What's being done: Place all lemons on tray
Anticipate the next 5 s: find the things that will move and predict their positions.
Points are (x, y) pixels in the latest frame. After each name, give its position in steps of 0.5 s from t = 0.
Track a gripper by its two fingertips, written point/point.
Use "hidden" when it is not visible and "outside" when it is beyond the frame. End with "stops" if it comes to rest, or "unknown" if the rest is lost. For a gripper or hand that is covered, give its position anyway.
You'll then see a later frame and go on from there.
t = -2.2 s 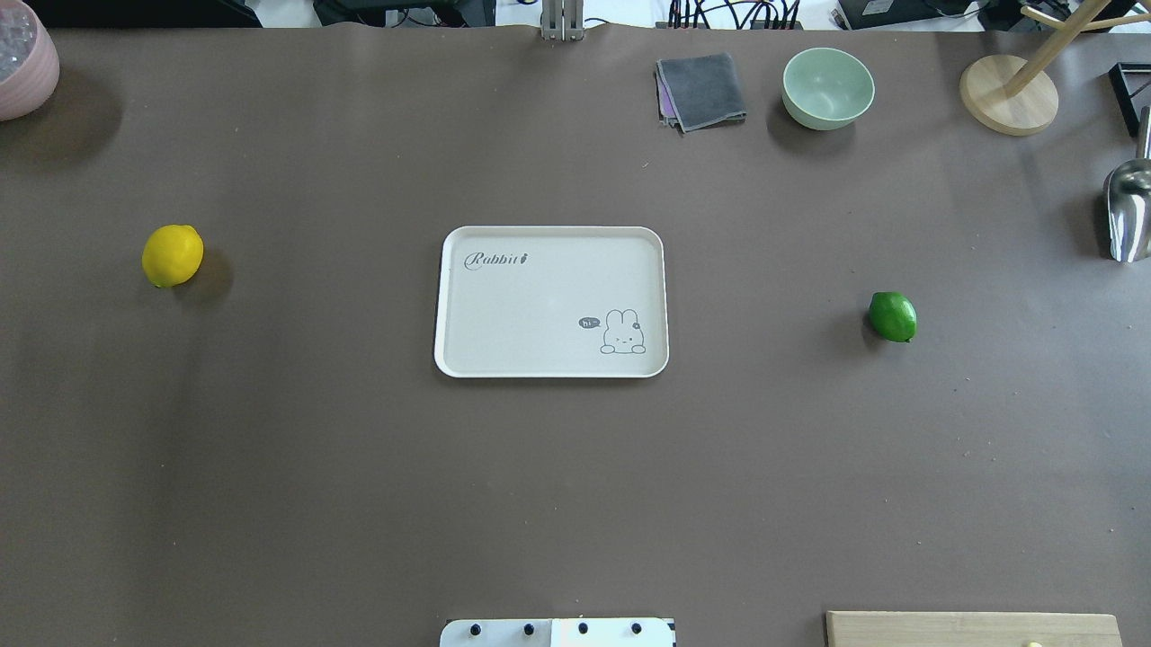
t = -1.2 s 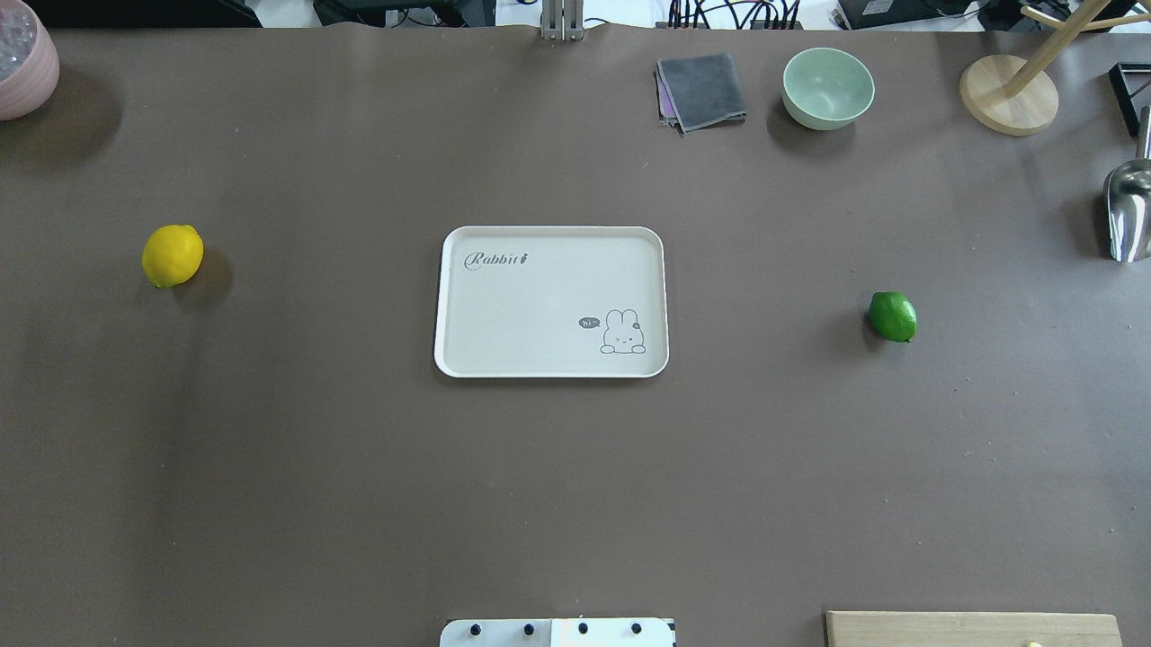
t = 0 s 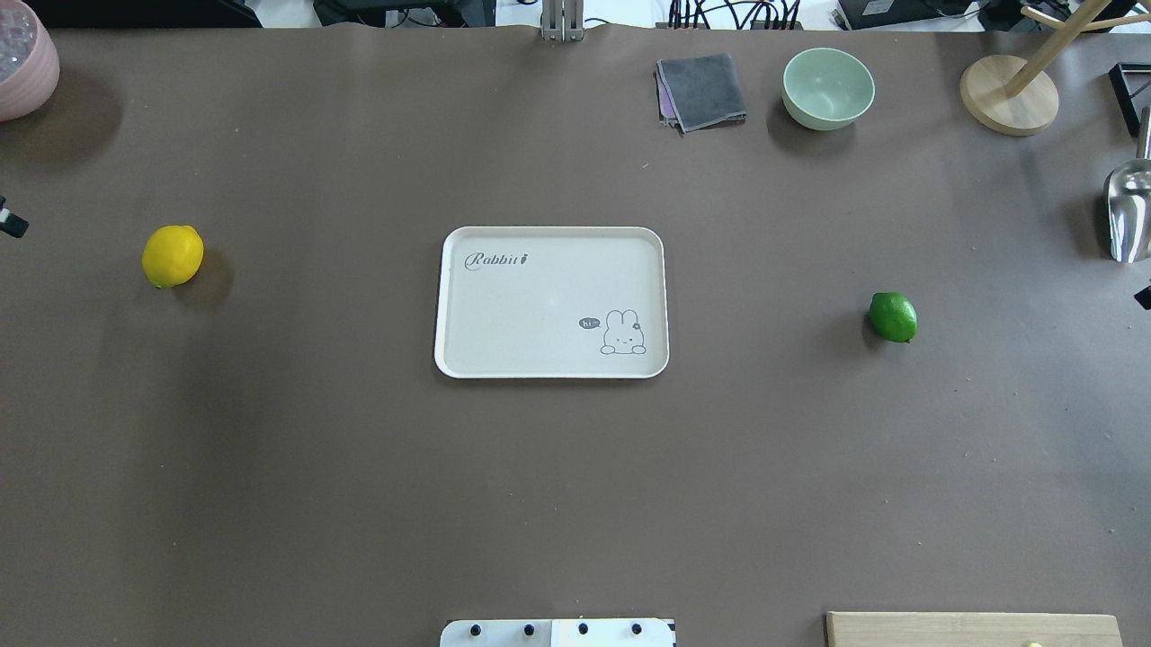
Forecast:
yellow lemon: (173, 255) (173, 255) (173, 255) (173, 255) (173, 255) (173, 256) (176, 257) (182, 257) (213, 244) (314, 259) (403, 281)
robot's left gripper: outside/(16, 227) (46, 214)/(92, 224) (105, 234)/(147, 246) (125, 243)/(166, 255) (144, 243)/(185, 255) (151, 251)/(193, 264) (160, 260)/(200, 273) (170, 267)/(200, 277) (198, 250)/(232, 255) (304, 268)/(343, 267) (414, 287)/(456, 282)
robot's right gripper: (1146, 301)/outside (1062, 295)/(1109, 269) (1036, 299)/(1080, 273) (1034, 301)/(1077, 275) (1033, 304)/(1077, 278) stops

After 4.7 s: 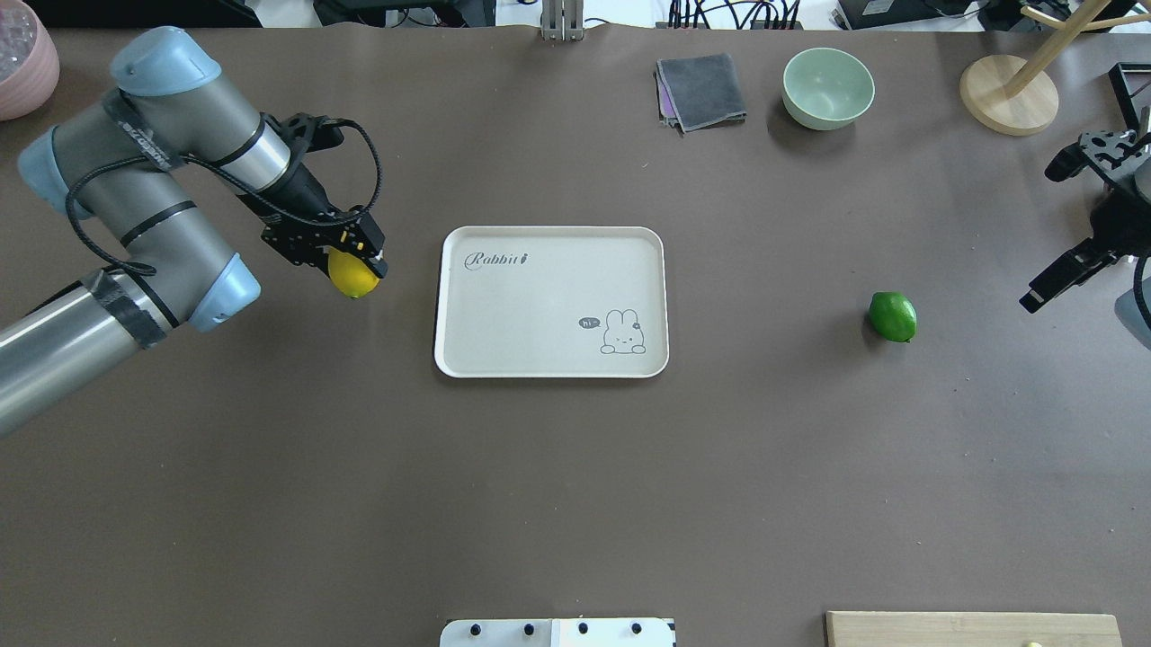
yellow lemon: (354, 268) (428, 287) (489, 302) (504, 299) stops
green lime: (892, 316) (892, 316) (892, 316) (892, 316) (892, 316) (892, 316) (892, 316) (892, 317) (890, 318) (867, 316) (763, 304)
robot's left gripper: (343, 277)/(382, 274) (443, 295)/(487, 289) (458, 308)/(511, 302) (431, 270)/(490, 260) (335, 214)/(393, 199) (184, 174)/(242, 167) (53, 161)/(113, 170) (38, 162)/(100, 174) stops
robot's right gripper: (1026, 306)/(1071, 280) (1026, 306)/(1070, 280) (1023, 305)/(1067, 279) (1018, 304)/(1063, 280) (1006, 300)/(1052, 277) (951, 289)/(1006, 274) (885, 303)/(949, 293) (866, 325)/(928, 312) (859, 338)/(913, 322) (848, 331)/(882, 323) (745, 314)/(782, 312)

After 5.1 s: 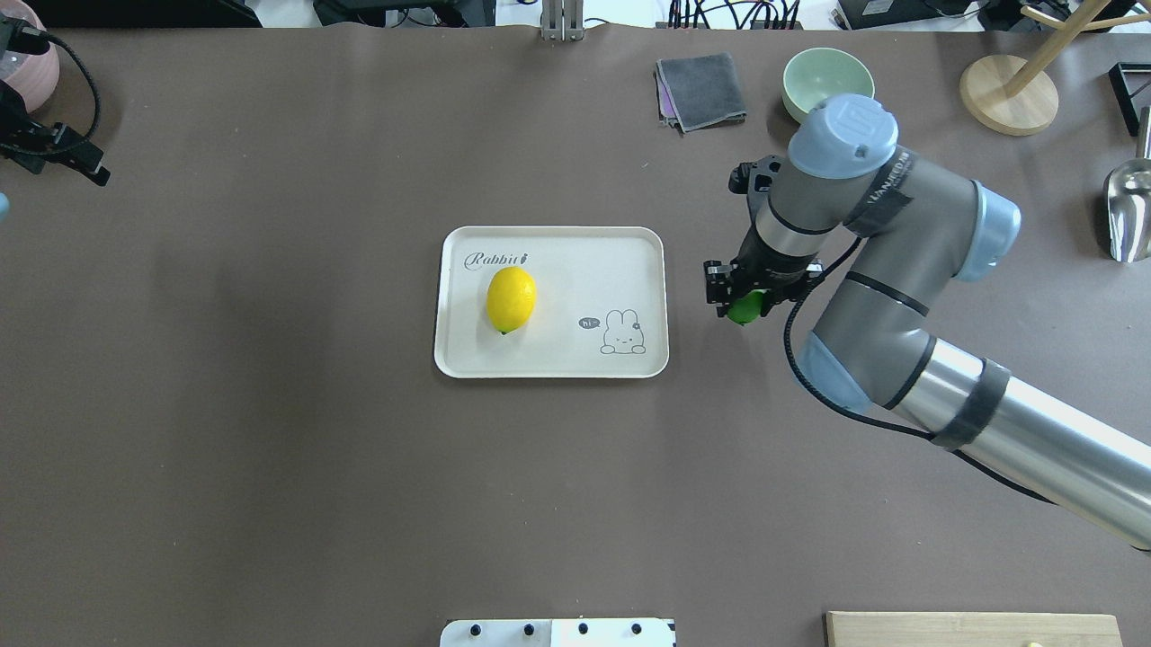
green lime: (745, 302) (663, 290) (647, 292) stops
robot's left gripper: (39, 165)/(100, 177) (39, 166)/(100, 178) (40, 168)/(101, 180) (40, 169)/(101, 181) (40, 168)/(101, 180) outside/(24, 177) outside outside outside outside outside
robot's right gripper: (724, 311)/(760, 310) (637, 301)/(674, 302) (610, 294)/(669, 295) (626, 268)/(689, 266) (722, 207)/(785, 213) (894, 197)/(955, 200) (1078, 231)/(1136, 224) outside outside stops

